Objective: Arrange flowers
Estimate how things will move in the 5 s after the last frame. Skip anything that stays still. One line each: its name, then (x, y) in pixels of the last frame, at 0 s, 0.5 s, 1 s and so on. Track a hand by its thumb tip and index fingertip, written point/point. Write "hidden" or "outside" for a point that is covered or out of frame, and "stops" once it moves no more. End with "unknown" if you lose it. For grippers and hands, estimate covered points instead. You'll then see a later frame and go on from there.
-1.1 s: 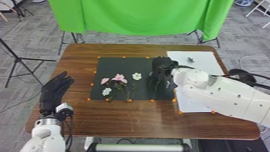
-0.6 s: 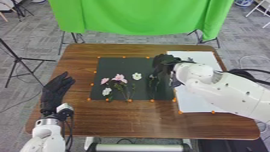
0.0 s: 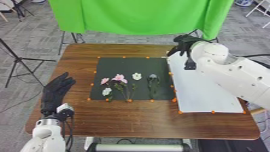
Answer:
small blue flower: hidden hidden (189, 61) (186, 60) hidden (181, 75) hidden hidden hidden (162, 88) (162, 88)
left hand: (70, 85)/(75, 81) (71, 85)/(76, 81) (72, 85)/(77, 81) (73, 85)/(78, 80) (73, 85)/(78, 81) (73, 85)/(79, 81) (74, 85)/(79, 81) (74, 84)/(79, 80) (74, 79)/(80, 74) (80, 63)/(86, 56) (86, 52)/(92, 43)
right hand: (181, 55)/(167, 55) (188, 61)/(178, 61) (190, 66)/(185, 63) (190, 64)/(186, 58) (196, 62)/(187, 53) (185, 87)/(178, 78) (175, 89)/(169, 82) (166, 92)/(161, 87) (168, 89)/(161, 83) (179, 68)/(173, 53) (186, 39)/(191, 22)

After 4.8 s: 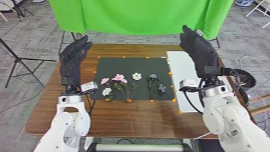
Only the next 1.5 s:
left hand: (85, 53)/(92, 43) (86, 52)/(93, 43) (86, 48)/(94, 39) (86, 44)/(95, 35)
right hand: (181, 45)/(184, 27) (193, 31)/(202, 14) (188, 38)/(194, 22) (182, 45)/(187, 30)

